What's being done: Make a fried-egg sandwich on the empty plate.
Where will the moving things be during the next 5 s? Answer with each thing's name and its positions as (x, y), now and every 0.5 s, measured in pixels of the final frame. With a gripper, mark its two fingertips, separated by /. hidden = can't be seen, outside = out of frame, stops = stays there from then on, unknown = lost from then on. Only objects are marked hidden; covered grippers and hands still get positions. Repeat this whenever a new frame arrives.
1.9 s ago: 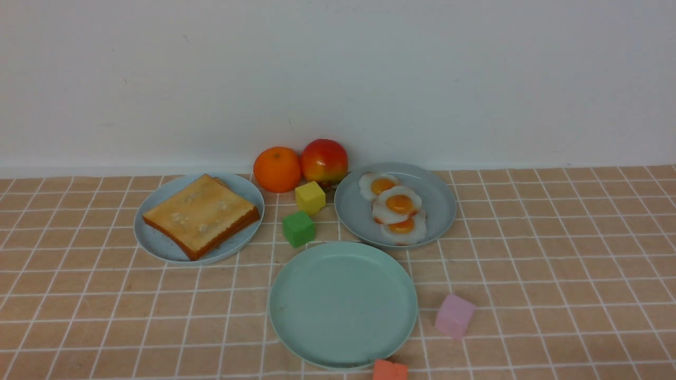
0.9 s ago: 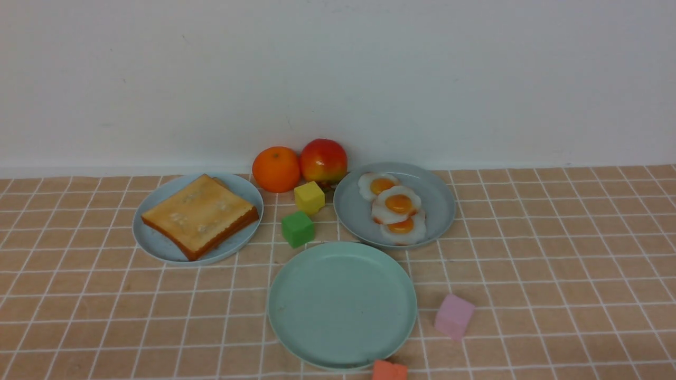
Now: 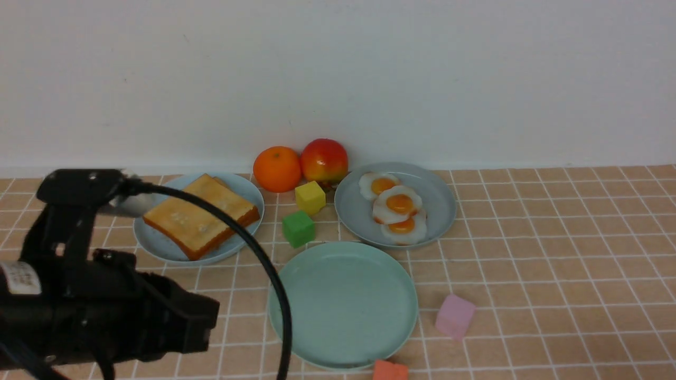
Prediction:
toast slice: (201, 212) (201, 212) (201, 212) (201, 211) (207, 198) (272, 223) (356, 295) (348, 305) stops
robot's left gripper: (209, 312)/(209, 312) (199, 249)/(199, 249) (204, 208)/(210, 212) (207, 214)/(231, 235) (213, 210)/(225, 222) (306, 247)/(312, 256) (361, 309)/(365, 319) (346, 291)/(374, 335) (259, 229)/(259, 229) (153, 301)/(153, 301) (155, 297)/(155, 297)
robot's right gripper: outside outside outside outside outside outside outside (670, 308)/outside (501, 232)/(524, 233) (429, 201)/(451, 207) (401, 189)/(424, 199)

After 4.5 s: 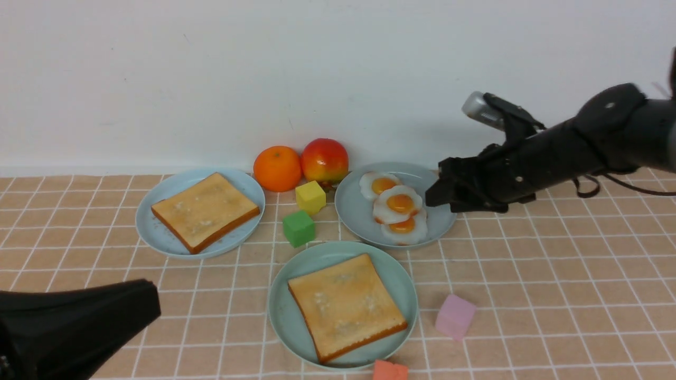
fried egg: (397, 204) (397, 204) (397, 204) (392, 205) (393, 188) (383, 195) (336, 279) (339, 290) (341, 296) stops
robot's left gripper: (153, 298)/(153, 298) (155, 298)/(155, 298) (156, 299)/(156, 299) (163, 301)/(163, 301) (164, 310)/(165, 311) (165, 358)/(166, 359) (160, 371)/(162, 374) outside outside (204, 221)/(204, 221) (195, 213)/(211, 228)
robot's right gripper: (426, 199)/(448, 205) (401, 189)/(424, 199) (398, 186)/(420, 197) (397, 191)/(410, 198) (398, 178)/(401, 180) (396, 166)/(400, 168) (338, 243)/(342, 244) (336, 254)/(352, 260) (455, 242)/(471, 245) (622, 199)/(623, 199) outside

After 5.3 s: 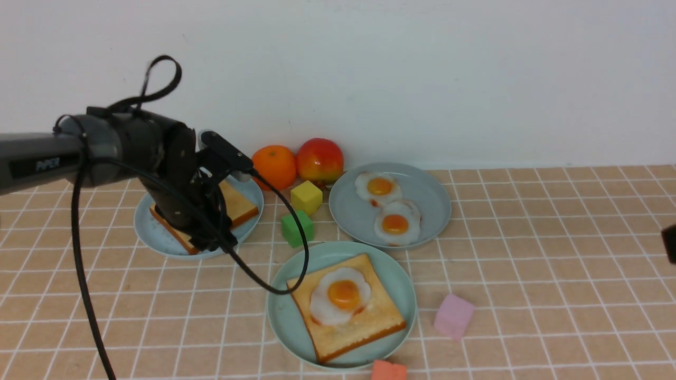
toast slice: (205, 212) (205, 212) (264, 227) (345, 281) (349, 294) (349, 295) (348, 298) stops
robot's left gripper: (196, 225)/(217, 245) (203, 233)/(211, 241) (252, 210)/(257, 215) (342, 307)/(345, 313) (335, 319)/(338, 325) (338, 323)/(341, 329) (335, 316)/(346, 337) (341, 301)/(352, 317) (247, 237)/(247, 237) (145, 355)/(145, 355) (153, 374)/(153, 374)
robot's right gripper: (672, 246)/(674, 245) (658, 275)/(661, 275) outside outside outside outside outside outside outside outside outside

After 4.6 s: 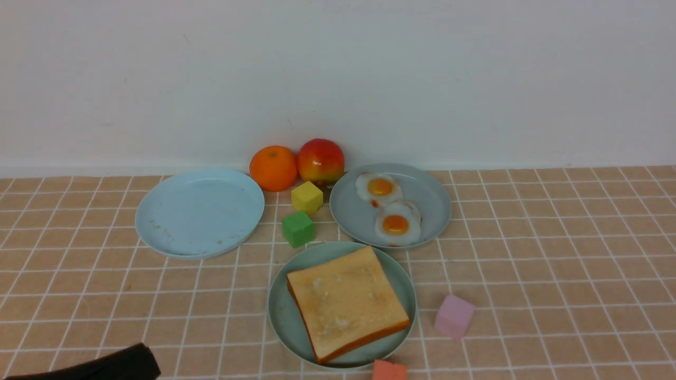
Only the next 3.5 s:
robot's left gripper: (148, 361)/(148, 361) (153, 374)/(153, 374) (155, 379)/(155, 379) (155, 379)/(155, 379) (154, 379)/outside (154, 378)/outside (5, 346)/(5, 346) outside

